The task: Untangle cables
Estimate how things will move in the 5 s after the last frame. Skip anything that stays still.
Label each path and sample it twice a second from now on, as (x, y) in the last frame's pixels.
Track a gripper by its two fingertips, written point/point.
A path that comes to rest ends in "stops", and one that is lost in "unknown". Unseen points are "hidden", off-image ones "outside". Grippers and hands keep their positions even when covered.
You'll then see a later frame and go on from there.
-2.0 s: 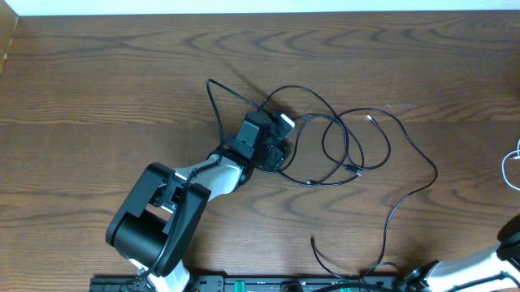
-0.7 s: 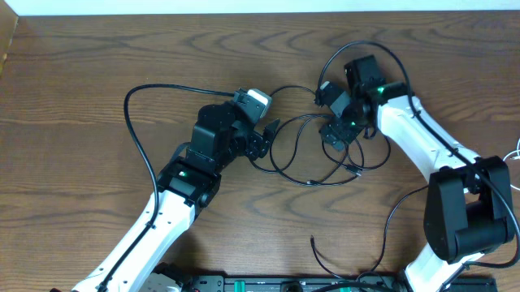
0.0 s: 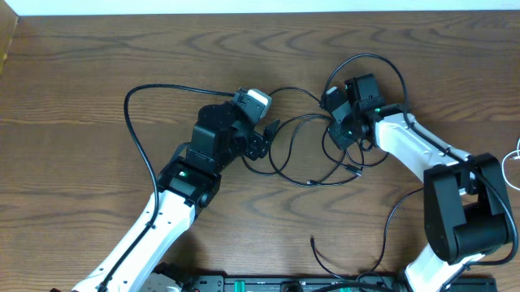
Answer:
long black cable: (314, 143) (323, 109) (346, 89) (326, 110) (321, 115) (326, 109) (329, 104) (342, 113) (335, 117) (354, 120) (388, 95)
robot's left gripper: (252, 103)/(278, 120) (251, 105)/(277, 123) (251, 105)/(277, 123) (261, 109)/(287, 130) stops
robot's right gripper: (335, 128)/(335, 128) (345, 47)/(345, 47) outside outside (295, 30)/(295, 30) (414, 39)/(414, 39) (337, 26)/(337, 26) (337, 14)/(337, 14) (342, 40)/(342, 40) (408, 35)/(408, 35) outside

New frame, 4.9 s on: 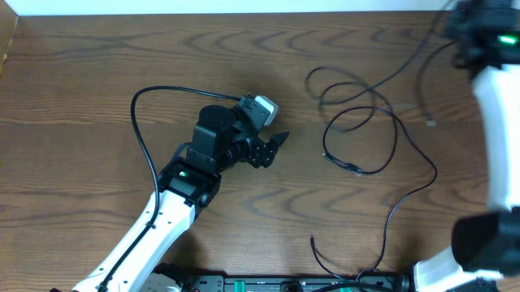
long black cable: (380, 96) (418, 93) (406, 126) (395, 151) (394, 164) (397, 163) (400, 163) (402, 162) (404, 162) stops
robot's right gripper: (493, 14)/(493, 14) outside outside outside outside outside (502, 97)/outside (449, 88)/(483, 112) (367, 110)/(401, 106) (345, 129)/(372, 135) (336, 131)/(354, 134)

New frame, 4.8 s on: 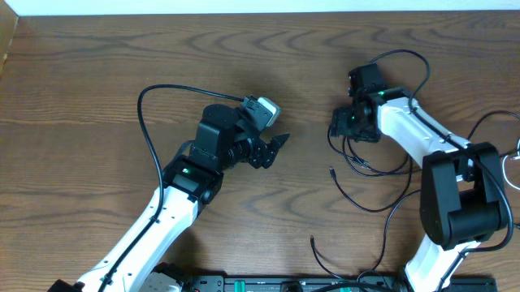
long black cable: (406, 161) (408, 162) (424, 155) (443, 147) (471, 153) (492, 168) (487, 168) (488, 164) (490, 154) stops
robot's left gripper: (263, 113)/(288, 134) (263, 113)/(288, 134) (263, 113)/(288, 134) (263, 113)/(288, 134) (263, 113)/(288, 135) (263, 113)/(288, 135) (263, 113)/(288, 135) (263, 113)/(288, 135) (263, 113)/(288, 135) (264, 117)/(286, 136) (301, 158)/(312, 183)
robot's right gripper: (334, 129)/(357, 133) (347, 140)/(360, 144) (357, 143)/(357, 143) (412, 50)/(412, 50) outside outside outside outside outside (483, 85)/outside (458, 80)/(508, 93)

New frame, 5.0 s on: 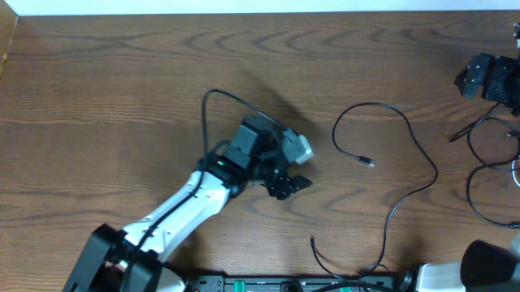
short black USB cable: (384, 180) (384, 180) (384, 180) (384, 180) (384, 180) (379, 174) (385, 89) (502, 130) (492, 185) (482, 189) (474, 192)
robot's left gripper: (301, 158)/(312, 183) (319, 148)/(330, 176) (305, 113)/(323, 137) (294, 111)/(314, 133) (294, 112)/(314, 134) (296, 114)/(316, 136) (296, 116)/(315, 138) (294, 120)/(313, 142) (293, 123)/(311, 145) stops
robot's right gripper: (458, 80)/(508, 93) (431, 105)/(483, 114) (429, 121)/(467, 156) (404, 158)/(430, 192) (399, 180)/(416, 199) (399, 156)/(399, 156) (439, 43)/(439, 43) outside outside outside (505, 81)/outside

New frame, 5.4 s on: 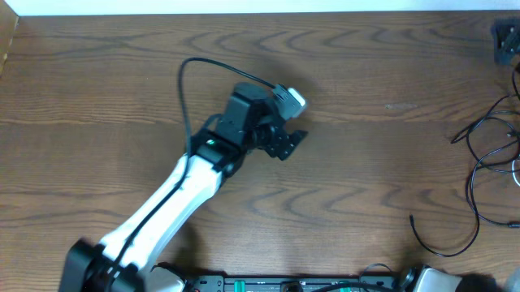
robot's left gripper: (282, 104)/(306, 130) (202, 89)/(240, 108) (141, 106)/(190, 117) (140, 106)/(190, 117) (140, 107)/(190, 117) (141, 107)/(190, 117) (144, 107)/(192, 118) stops
robot's right gripper: (499, 26)/outside (505, 81)/outside (444, 178)/(516, 170) (415, 232)/(484, 229) (399, 241)/(465, 224) outside/(427, 276) (410, 229)/(491, 220) (446, 156)/(509, 163) (474, 153)/(518, 176) (448, 156)/(488, 174) (441, 162)/(477, 183)

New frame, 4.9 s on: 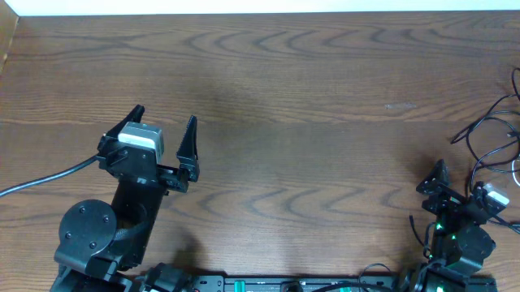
robot's left gripper: (146, 105)/(195, 117) (146, 105)/(195, 117) (146, 105)/(195, 117) (146, 105)/(195, 117) (147, 105)/(195, 116) (194, 79)/(233, 91) (243, 79)/(281, 94) (240, 68)/(279, 86) (232, 64)/(273, 82) (170, 100)/(217, 110) (146, 136)/(193, 138)
robot's right gripper: (441, 162)/(478, 183) (441, 162)/(477, 183) (413, 158)/(452, 169) (388, 161)/(426, 164) stops

